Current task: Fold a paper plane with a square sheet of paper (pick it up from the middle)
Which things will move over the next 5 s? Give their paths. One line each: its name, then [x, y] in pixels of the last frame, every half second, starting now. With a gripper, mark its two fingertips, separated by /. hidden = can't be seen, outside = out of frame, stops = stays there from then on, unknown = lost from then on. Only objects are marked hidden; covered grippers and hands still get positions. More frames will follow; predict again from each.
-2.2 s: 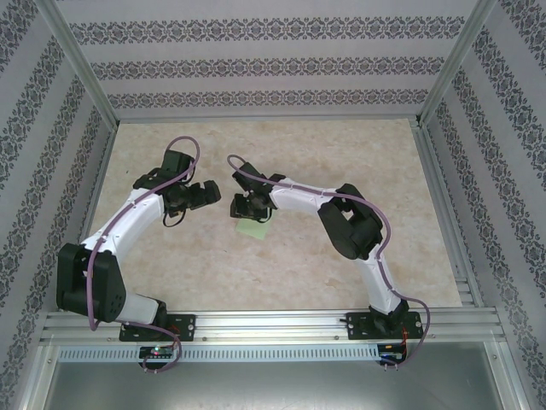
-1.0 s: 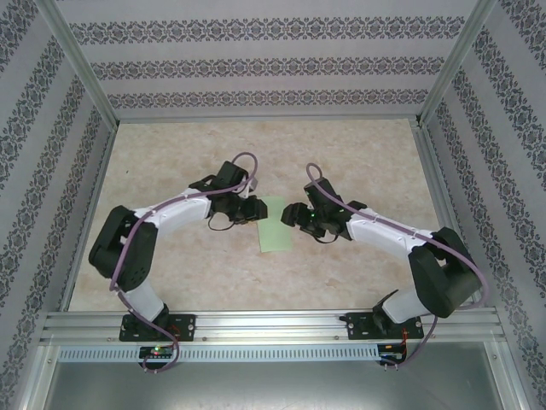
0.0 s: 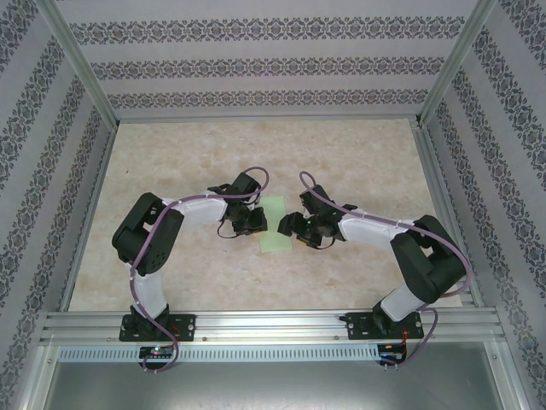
robot's left gripper: [261, 231]/[263, 231] [260, 232]/[263, 231] [260, 232]/[263, 231] [260, 232]/[263, 231] [261, 232]/[263, 231] [260, 231]/[264, 230] [259, 215]/[262, 214] [258, 221]/[260, 220] [258, 221]/[261, 220] [257, 215]/[259, 214] [258, 217]/[259, 216]
robot's right gripper: [281, 232]/[296, 239] [279, 237]/[293, 243] [276, 242]/[288, 247] [277, 240]/[287, 246] [282, 237]/[285, 240] [288, 241]/[288, 241] [287, 239]/[287, 239] [278, 228]/[278, 228] [267, 225]/[267, 225] stops

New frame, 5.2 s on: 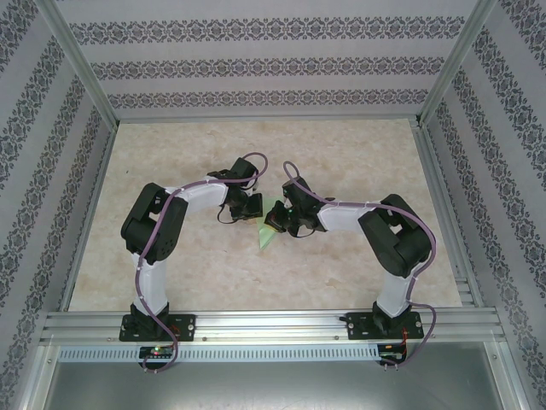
robot's left gripper: [258, 217]/[259, 216] [258, 217]/[259, 216] [258, 217]/[259, 216] [258, 217]/[259, 216] [258, 217]/[259, 216] [254, 216]/[257, 215] [245, 207]/[249, 205] [257, 218]/[257, 218] [261, 225]/[261, 225] [259, 230]/[259, 230] [258, 230]/[259, 230]

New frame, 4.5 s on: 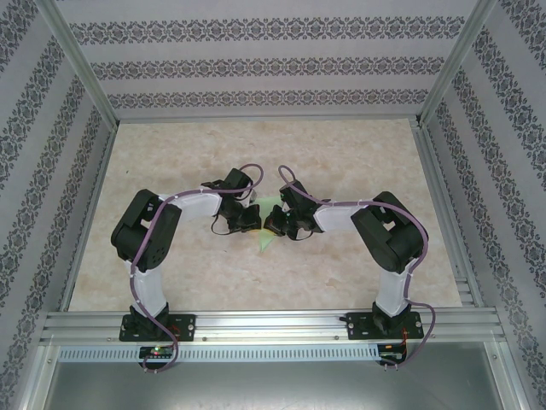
robot's right gripper: [265, 229]/[265, 229] [263, 223]/[263, 223] [272, 227]/[272, 227] [270, 231]/[270, 231] [269, 231]/[270, 231] [268, 227]/[269, 228] [264, 233]/[265, 234] [264, 241]/[265, 241] [261, 238]/[262, 239] [258, 247]/[259, 248] [265, 229]/[268, 230]

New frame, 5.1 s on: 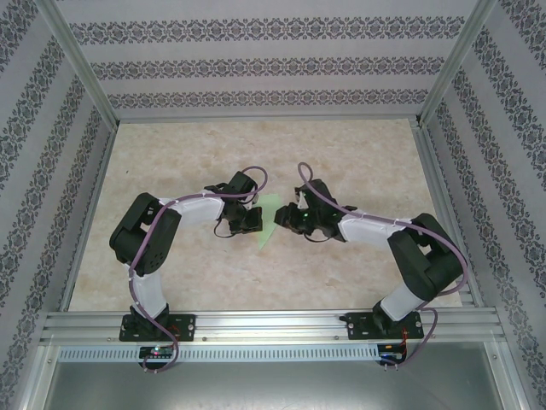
robot's right gripper: [274, 221]/[279, 224] [276, 216]/[283, 220] [271, 221]/[279, 225] [270, 221]/[277, 224] [269, 220]/[277, 224] [269, 221]/[277, 224] [270, 222]/[277, 225] [270, 222]/[277, 224] [266, 227]/[267, 227] [258, 242]/[258, 242] [258, 245]/[258, 245]

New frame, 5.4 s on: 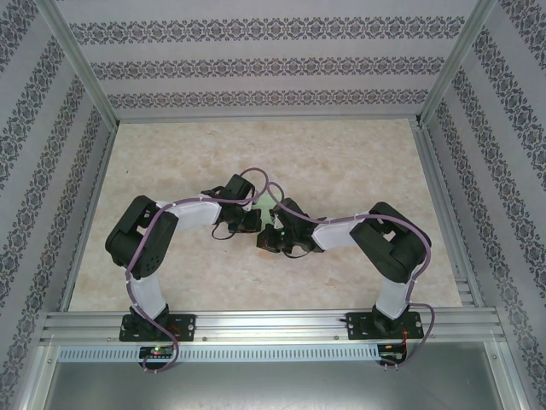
robot's right gripper: [256, 246]/[257, 246] [269, 225]/[270, 225] [268, 229]/[268, 229] [270, 228]/[270, 228] [271, 227]/[272, 227] [275, 225]/[275, 225] [272, 220]/[272, 220] [265, 223]/[265, 223] [268, 227]/[268, 227] stops

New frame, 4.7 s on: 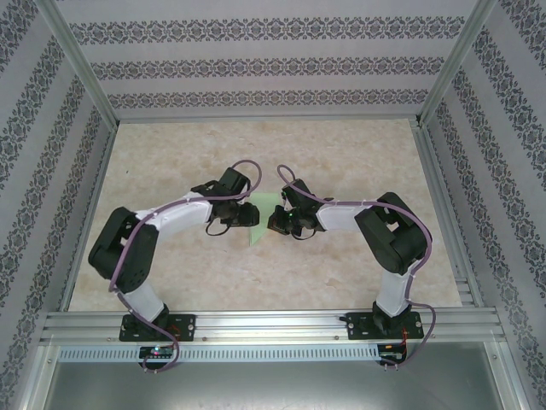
robot's left gripper: [245, 222]/[255, 221] [255, 234]/[256, 234] [252, 236]/[252, 236] [251, 237]/[251, 237] [251, 237]/[251, 237] [256, 236]/[256, 236] [254, 240]/[254, 240] stops
robot's right gripper: [269, 228]/[269, 228] [269, 227]/[269, 227] [269, 227]/[269, 227] [259, 223]/[259, 223] [259, 231]/[259, 231] [259, 231]/[259, 231] [260, 230]/[260, 230] [272, 218]/[272, 218] [264, 212]/[264, 212] [259, 232]/[259, 232] [258, 234]/[258, 234]

